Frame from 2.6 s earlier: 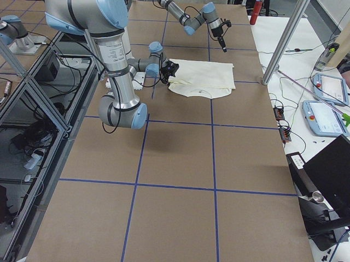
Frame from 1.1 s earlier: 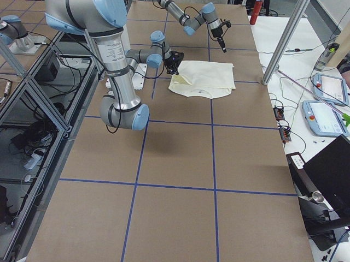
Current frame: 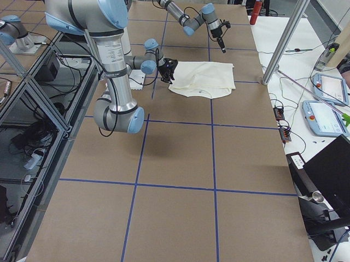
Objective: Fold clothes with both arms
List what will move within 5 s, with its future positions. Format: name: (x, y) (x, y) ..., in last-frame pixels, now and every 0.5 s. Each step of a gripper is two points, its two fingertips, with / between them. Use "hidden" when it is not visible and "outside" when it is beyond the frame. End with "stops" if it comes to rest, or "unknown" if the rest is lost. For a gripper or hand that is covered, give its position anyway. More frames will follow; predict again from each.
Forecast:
robot's left gripper: (224, 51)/(225, 53) (224, 51)/(225, 53) (224, 51)/(225, 53) (224, 51)/(225, 53) (224, 51)/(225, 53) (223, 51)/(224, 52) (216, 48)/(217, 49) (189, 51)/(191, 52) (167, 59)/(170, 61) (165, 61)/(168, 63) (166, 63)/(168, 64)

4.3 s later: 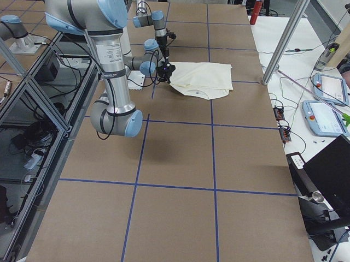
cream shirt: (200, 79) (200, 79) (200, 79) (200, 79) (199, 79) (196, 79) (195, 81) (198, 82) (201, 83) (203, 83) (205, 83)
robot's left gripper: (165, 61)/(167, 62) (165, 62)/(168, 64) (166, 63)/(168, 65) (170, 63)/(170, 63) (169, 61)/(169, 61) (161, 60)/(161, 60) (165, 54)/(165, 54) (190, 52)/(190, 52) (206, 54)/(206, 54) (216, 58)/(216, 58) (220, 57)/(221, 58)
robot's right gripper: (170, 83)/(169, 83) (170, 83)/(169, 83) (170, 83)/(169, 84) (170, 83)/(169, 84) (170, 82)/(170, 83) (167, 81)/(166, 82) (168, 76)/(168, 76) (194, 73)/(194, 73) (211, 80)/(210, 80) (217, 84)/(217, 84) (220, 85)/(219, 86)

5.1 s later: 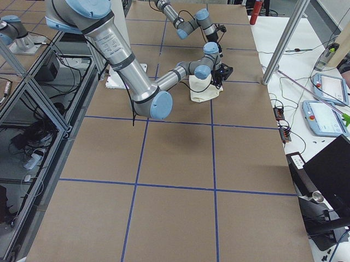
cream shirt: (205, 83) (205, 83) (205, 83) (205, 83) (203, 82) (203, 82) (202, 81) (201, 81) (200, 80) stops
robot's left gripper: (221, 56)/(222, 57) (218, 55)/(219, 56) (205, 62)/(205, 62) (195, 67)/(195, 67) (190, 66)/(190, 66) (187, 64)/(187, 64) (180, 64)/(180, 64) (182, 62)/(182, 62) (188, 68)/(188, 68) (187, 66)/(187, 66) (185, 60)/(185, 60)
robot's right gripper: (221, 85)/(220, 87) (226, 82)/(220, 89) (226, 78)/(219, 88) (226, 77)/(219, 86) (226, 75)/(219, 85) (226, 74)/(219, 84) (226, 75)/(219, 85) (227, 75)/(220, 85) (228, 78)/(222, 89) stops

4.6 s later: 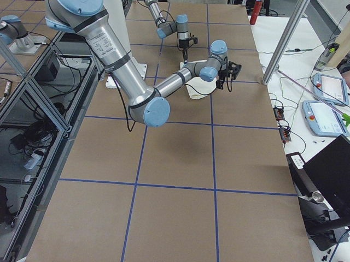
robot's left gripper: (186, 65)/(186, 65) (184, 59)/(184, 59) (187, 50)/(187, 50) (199, 31)/(199, 31) (209, 7)/(208, 7) outside outside outside outside/(195, 0) outside outside
robot's right gripper: (228, 78)/(222, 89) (228, 78)/(222, 89) (229, 79)/(223, 90) (235, 92)/(229, 105) (238, 111)/(236, 126) (221, 125)/(222, 141) (211, 132)/(213, 148) (210, 134)/(211, 150) (207, 141)/(207, 157) (203, 152)/(201, 169) (203, 154)/(200, 171)

